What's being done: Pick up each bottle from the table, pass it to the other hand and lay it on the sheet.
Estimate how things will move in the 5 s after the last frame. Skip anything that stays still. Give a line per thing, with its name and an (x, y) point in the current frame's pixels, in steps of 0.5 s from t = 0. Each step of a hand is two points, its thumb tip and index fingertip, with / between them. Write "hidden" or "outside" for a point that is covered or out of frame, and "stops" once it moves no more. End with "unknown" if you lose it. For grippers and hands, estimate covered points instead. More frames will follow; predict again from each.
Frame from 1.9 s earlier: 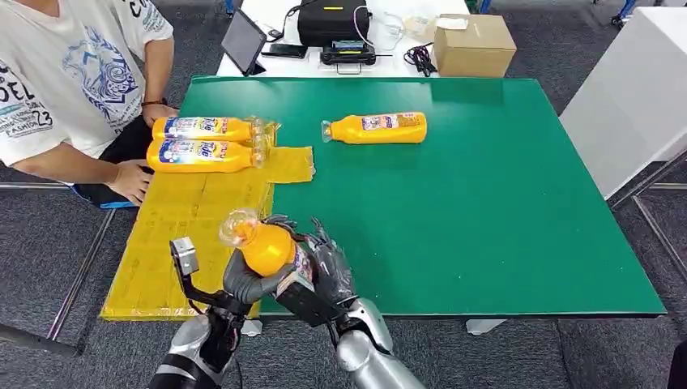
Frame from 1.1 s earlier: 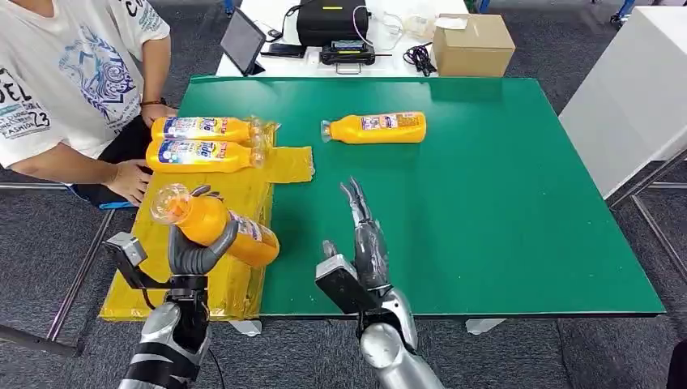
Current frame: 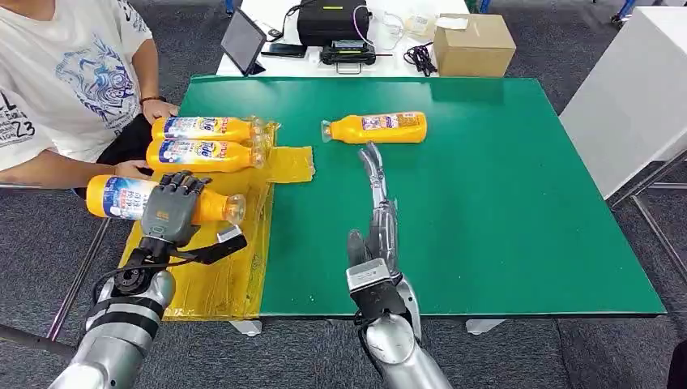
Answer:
orange detergent bottle: (163, 201) (173, 220) (181, 222) (189, 219) (193, 220) (193, 225) stops
orange detergent bottle: (376, 128) (376, 128) (384, 162) (393, 204) (401, 240) (404, 268) (404, 272) (404, 272) (404, 272) (415, 265) (416, 271)
left robot hand: (200, 220)/(208, 179) (209, 234)/(215, 197) (217, 234)/(223, 200) (225, 232)/(231, 199) (235, 228)/(238, 196) (247, 222)/(244, 191) (208, 192)/(212, 159) (189, 178)/(116, 118) (211, 216)/(131, 161) (225, 237)/(157, 185) (231, 242)/(167, 190)
right robot hand: (354, 231)/(371, 143) (351, 234)/(366, 146) (346, 237)/(360, 149) (341, 241)/(354, 153) (338, 242)/(351, 156) (339, 239)/(351, 160) (333, 241)/(352, 164) (298, 248)/(350, 169) (352, 261)/(366, 210) (406, 278)/(418, 234) (412, 289)/(420, 242)
human hand on the left: (148, 163)/(155, 178) (148, 166)/(151, 182) (144, 170)/(149, 187) (138, 175)/(146, 193) (136, 177)/(146, 196) (139, 176)/(149, 194) (141, 173)/(149, 191) (144, 170)/(150, 186) (147, 167)/(152, 183) stops
human hand on the right: (149, 121)/(167, 118) (142, 121)/(160, 118) (203, 155)/(220, 153) (280, 198)/(296, 197) (326, 231)/(340, 232) (324, 248)/(338, 252) (290, 218)/(303, 227) (113, 53)/(101, 17) (141, 85)/(123, 77) (159, 39)/(153, 32) (172, 37)/(172, 39)

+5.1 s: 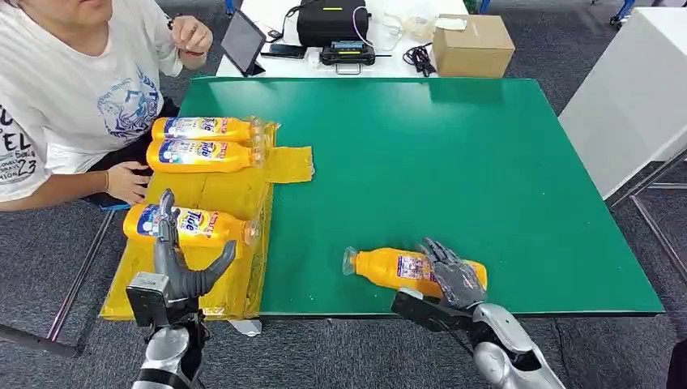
orange detergent bottle: (190, 226) (190, 226) (190, 226) (190, 226) (190, 226) (190, 226) (190, 226) (190, 226) (190, 226) (190, 226) (193, 207)
orange detergent bottle: (416, 272) (418, 273) (419, 274) (420, 274) (456, 201) (450, 203) (407, 216) (314, 242) (293, 251) (287, 258) (281, 262)
left robot hand: (232, 243)/(169, 191) (241, 244)/(181, 192) (250, 245)/(193, 193) (250, 243)/(193, 191) (259, 254)/(209, 201) (278, 262)/(241, 201) (297, 273)/(271, 205) (312, 278)/(284, 216) (311, 275)/(287, 210) (302, 268)/(282, 211) (296, 266)/(281, 217)
right robot hand: (413, 291)/(421, 244) (420, 293)/(427, 250) (427, 294)/(433, 256) (428, 294)/(434, 257) (455, 240)/(499, 198) (444, 242)/(487, 203) (408, 255)/(442, 214) (329, 281)/(348, 233) (307, 289)/(325, 241) (299, 291)/(315, 247) (293, 294)/(307, 249)
human hand on the left: (146, 165)/(151, 179) (147, 167)/(152, 181) (147, 168)/(152, 182) (146, 169)/(152, 182) (143, 168)/(149, 181) (143, 167)/(149, 180) (143, 166)/(149, 179) (142, 164)/(151, 177) (141, 161)/(151, 174) (132, 148)/(140, 161) (154, 157)/(159, 171)
human hand on the right: (175, 37)/(176, 41) (196, 54)/(201, 51) (217, 71)/(225, 60) (235, 75)/(243, 68) (224, 73)/(231, 64) (223, 67)/(232, 52) (222, 61)/(234, 43) (220, 63)/(234, 52) (207, 72)/(218, 60) (165, 107)/(182, 101) (152, 119)/(170, 118)

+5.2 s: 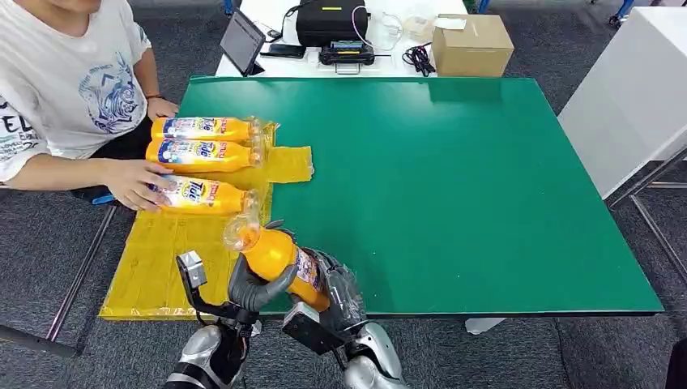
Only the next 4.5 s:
orange detergent bottle: (195, 194) (196, 189) (198, 184) (198, 184) (198, 184) (198, 184) (198, 184) (198, 184) (201, 184) (204, 184)
orange detergent bottle: (280, 263) (269, 255) (258, 247) (224, 228) (185, 188) (179, 203) (174, 218) (169, 233) (181, 233) (194, 232)
left robot hand: (295, 267)/(281, 221) (283, 257)/(267, 213) (270, 247)/(253, 205) (244, 224)/(215, 189) (220, 213)/(231, 168) (217, 224)/(226, 185) (214, 236)/(222, 203) (210, 247)/(218, 220) (227, 249)/(223, 211) (244, 251)/(228, 201)
right robot hand: (292, 294)/(306, 249) (296, 285)/(323, 225) (301, 275)/(340, 201) (339, 263)/(359, 187) (374, 247)/(391, 154) (371, 251)/(385, 158) (369, 254)/(379, 162) (366, 258)/(372, 167) (362, 255)/(367, 170) (358, 253)/(362, 172)
human hand on the left: (172, 170)/(176, 184) (158, 165)/(162, 177) (145, 160)/(147, 171) (145, 160)/(147, 171) (144, 161)/(147, 172) (145, 162)/(147, 172) (145, 163)/(147, 173) (146, 163)/(147, 173) (148, 167)/(149, 177) (150, 170)/(151, 182)

